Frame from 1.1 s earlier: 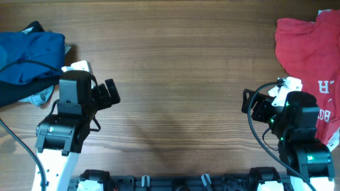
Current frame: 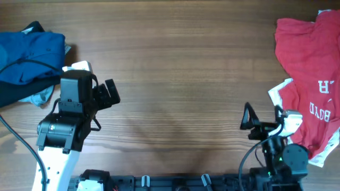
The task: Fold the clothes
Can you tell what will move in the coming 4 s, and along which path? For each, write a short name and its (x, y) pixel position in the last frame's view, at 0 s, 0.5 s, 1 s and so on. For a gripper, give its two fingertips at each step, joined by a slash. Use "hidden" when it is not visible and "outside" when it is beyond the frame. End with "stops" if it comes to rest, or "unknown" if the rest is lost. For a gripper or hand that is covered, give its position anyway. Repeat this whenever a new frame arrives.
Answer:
robot's left gripper: (83, 91)/(112, 84) (83, 92)/(112, 84) (82, 98)/(112, 91) (78, 121)/(108, 114) (84, 103)/(110, 98) stops
robot's right gripper: (248, 102)/(275, 104) (244, 97)/(269, 98) stops

